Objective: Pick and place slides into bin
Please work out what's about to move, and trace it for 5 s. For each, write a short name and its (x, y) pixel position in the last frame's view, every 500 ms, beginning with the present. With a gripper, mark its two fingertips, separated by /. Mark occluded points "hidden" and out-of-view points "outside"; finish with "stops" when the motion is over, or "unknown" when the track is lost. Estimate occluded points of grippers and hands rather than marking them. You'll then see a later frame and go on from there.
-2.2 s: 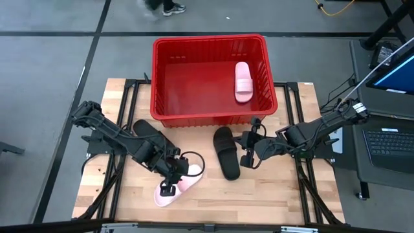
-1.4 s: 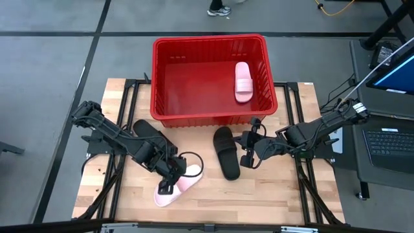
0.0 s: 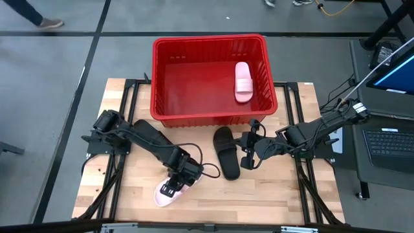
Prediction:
pink slide sandal: (179, 186) (179, 186) (181, 175) (184, 165) (186, 141) (198, 129) (204, 119) (206, 114) stops
robot's left gripper: (179, 183)/(175, 190) (177, 187)/(173, 192) (175, 189)/(175, 189) (186, 173)/(186, 173) (189, 147)/(189, 147) (198, 133)/(199, 133) (205, 117)/(206, 117) (206, 113)/(206, 113) stops
robot's right gripper: (232, 142)/(232, 142) (232, 142)/(232, 142) (232, 142)/(232, 142) (230, 142)/(231, 142) (226, 140)/(226, 139) (223, 136)/(223, 132) (220, 136)/(221, 129) (218, 127)/(217, 123) (216, 122)/(213, 119) (215, 120)/(214, 118) (214, 119)/(214, 118)

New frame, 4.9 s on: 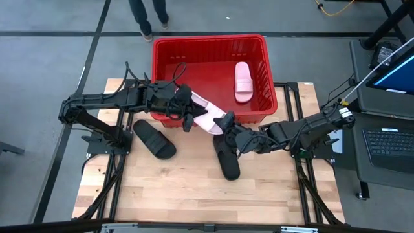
pink slide sandal: (206, 112) (206, 111) (208, 95) (212, 76) (215, 70) hidden hidden (224, 78) stops
robot's left gripper: (207, 111)/(207, 112) (202, 101)/(203, 106) (186, 85)/(187, 91) (177, 77)/(179, 84) (167, 66)/(170, 72) stops
robot's right gripper: (214, 119)/(214, 119) (216, 113)/(216, 113) (220, 97)/(220, 96) (218, 75)/(218, 75) (221, 64)/(221, 64) (223, 65)/(223, 65) (227, 66)/(227, 66) (226, 71)/(226, 70) (225, 77)/(225, 77) (224, 83)/(224, 82) (227, 83)/(227, 82)

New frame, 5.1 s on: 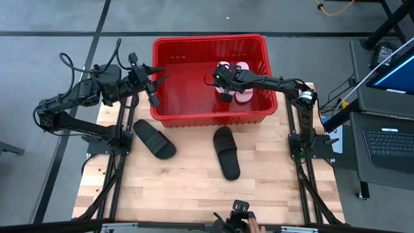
robot's left gripper: (166, 69)/(169, 75) (166, 69)/(169, 75) (167, 71)/(170, 77) (167, 72)/(170, 78) (167, 73)/(170, 79) (171, 84)/(172, 90) (174, 100)/(174, 103) (163, 102)/(163, 102) (160, 107)/(160, 107) (162, 115)/(162, 115) (171, 132)/(171, 132)
robot's right gripper: (227, 83)/(228, 82) (228, 84)/(229, 81) (227, 86)/(229, 81) (231, 83)/(233, 77) (228, 80)/(230, 74) (222, 75)/(223, 74) (207, 77)/(207, 77) (205, 83)/(205, 83) (207, 111)/(207, 111) (213, 128)/(213, 128) (220, 139)/(220, 139)

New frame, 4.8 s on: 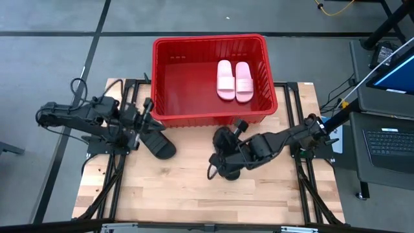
robot's left gripper: (166, 129)/(166, 129) (175, 136)/(175, 136) (186, 145)/(186, 145) (199, 150)/(199, 151) (200, 152)/(200, 152) (194, 152)/(194, 152) (189, 151)/(189, 151) (205, 151)/(205, 151) (212, 144)/(213, 145) (220, 140)/(220, 143) (225, 147)/(225, 151)
robot's right gripper: (217, 134)/(217, 134) (226, 145)/(226, 144) (233, 154)/(233, 154) (235, 157)/(235, 157) (236, 157)/(236, 157) (242, 149)/(242, 149) (241, 148)/(241, 147) (245, 143)/(245, 143) (248, 140)/(249, 140) stops

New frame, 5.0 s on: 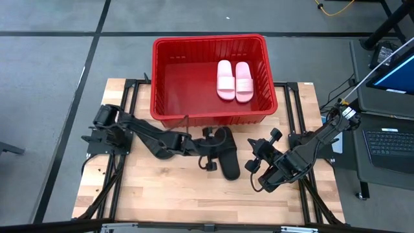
black slide sandal: (226, 153) (226, 153) (227, 153) (226, 153) (222, 153) (218, 161) (214, 161) (208, 157) (200, 148) (196, 140) (196, 137)
robot's left gripper: (225, 147)/(225, 151) (231, 151)/(230, 159) (227, 147)/(228, 157) (224, 144)/(224, 152) (217, 141)/(218, 147) (217, 150)/(217, 150) (219, 152)/(219, 152) (213, 143)/(213, 144) (205, 134)/(205, 134) (200, 123)/(200, 123) (201, 123)/(201, 124)
robot's right gripper: (248, 140)/(249, 140) (248, 140)/(249, 140) (248, 140)/(248, 140) (248, 140)/(248, 140) (248, 140)/(248, 140) (248, 140)/(248, 140) (247, 142)/(247, 141) (240, 152)/(240, 152) (229, 145)/(229, 145) (220, 132)/(219, 130) (217, 139)/(215, 133)

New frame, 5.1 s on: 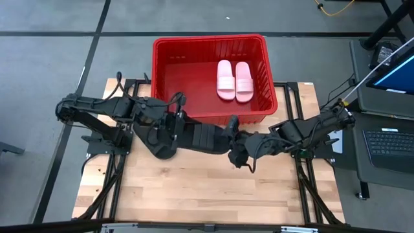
black slide sandal: (196, 137) (195, 141) (194, 142) (193, 141) (196, 136) (201, 128) (207, 98) (208, 77) (204, 69) (205, 71) (206, 74)
robot's left gripper: (200, 124)/(200, 124) (200, 128)/(200, 129) (200, 129)/(200, 129) (200, 129)/(200, 129) (200, 119)/(200, 122) (192, 109)/(192, 113) (180, 101)/(180, 101) (182, 95)/(182, 95) (175, 85)/(175, 85) stops
robot's right gripper: (217, 139)/(215, 134) (213, 140)/(211, 136) (209, 146)/(207, 142) (203, 145)/(202, 143) (205, 135)/(204, 135) (212, 129)/(212, 128) (211, 95)/(211, 94) (205, 71)/(205, 70) (205, 62)/(205, 61) (205, 59)/(206, 59) (204, 68)/(204, 68)

